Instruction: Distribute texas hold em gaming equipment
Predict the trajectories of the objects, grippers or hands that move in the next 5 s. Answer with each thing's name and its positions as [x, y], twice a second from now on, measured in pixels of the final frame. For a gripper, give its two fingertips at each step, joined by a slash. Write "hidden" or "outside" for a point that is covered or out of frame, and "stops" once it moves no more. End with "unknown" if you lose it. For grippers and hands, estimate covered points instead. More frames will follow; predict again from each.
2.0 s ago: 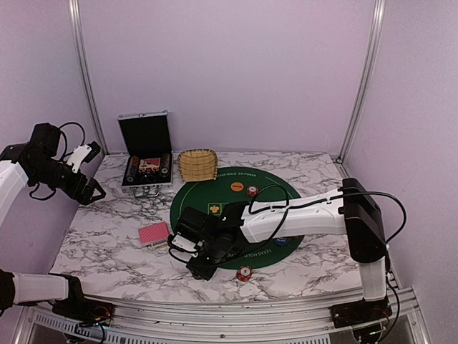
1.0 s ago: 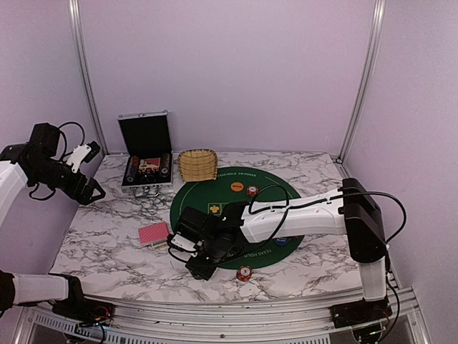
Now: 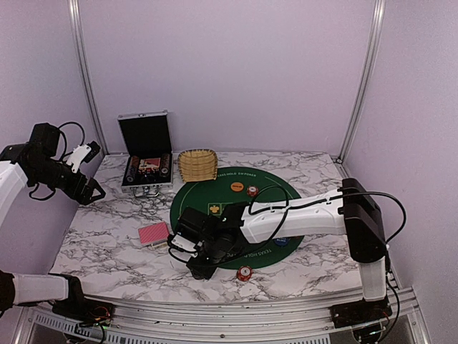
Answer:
robot's right gripper: [195, 274]/[201, 264] [194, 269]/[200, 260] [207, 233]/[215, 225] [246, 193]/[256, 189] [269, 186]/[278, 183] [267, 193]/[275, 191] [263, 187]/[275, 184] [208, 211]/[227, 197] [191, 282]/[204, 259] [194, 284]/[205, 264] [192, 279]/[201, 263]

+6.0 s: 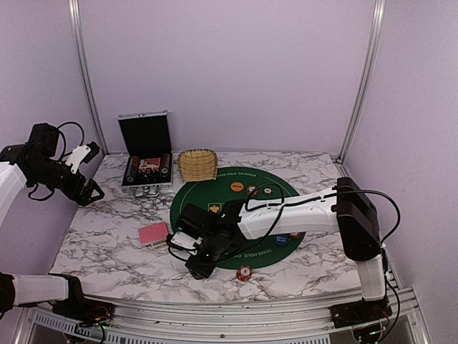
robot's right gripper: [193, 274]/[201, 262] [194, 269]/[200, 260] [195, 241]/[203, 233] [198, 244]/[204, 236] [195, 245]/[204, 236] [196, 242]/[205, 233] [195, 270]/[208, 252] [194, 278]/[205, 262] [195, 277]/[203, 265] stops

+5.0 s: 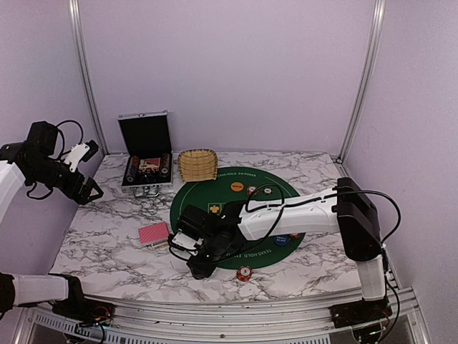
robot's left gripper: [83, 180]/[102, 194] [83, 180]/[102, 194] [83, 180]/[102, 194] [83, 180]/[102, 194] [84, 181]/[102, 197] [102, 200]/[116, 218] [128, 214]/[138, 234] [138, 219]/[146, 242] [142, 223]/[147, 247] stops
robot's right gripper: [195, 274]/[201, 264] [204, 259]/[211, 250] [262, 255]/[270, 248] [263, 252]/[272, 245] [260, 247]/[272, 239] [239, 228]/[256, 218] [225, 226]/[246, 216] [218, 223]/[242, 213] stops

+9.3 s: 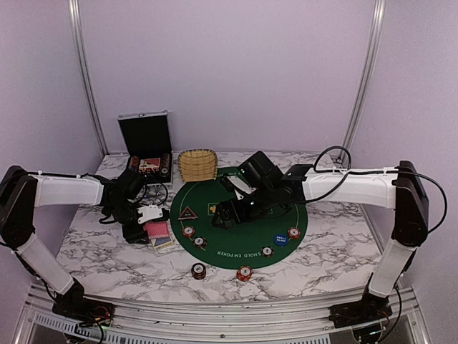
red-backed card deck: [154, 230] [155, 228] [158, 224] [163, 212] [168, 209] [173, 212] [175, 211] [177, 211] [179, 212] [181, 214] [183, 214]
robot's left gripper: [144, 226]/[147, 242] [145, 227]/[148, 242] [147, 222]/[150, 238] [153, 208]/[157, 224] [157, 207]/[161, 223] [162, 211]/[164, 228] [165, 210]/[167, 226] [167, 212]/[169, 229] [168, 206]/[171, 229] [173, 207]/[174, 234] [178, 207]/[179, 230]
robot's right gripper: [212, 224]/[236, 218] [213, 224]/[235, 221] [201, 217]/[219, 220] [193, 211]/[205, 222] [187, 206]/[196, 220] [183, 204]/[190, 218] [176, 207]/[181, 220] [175, 211]/[177, 219] [176, 214]/[177, 218] [179, 217]/[180, 220] [179, 218]/[180, 221]

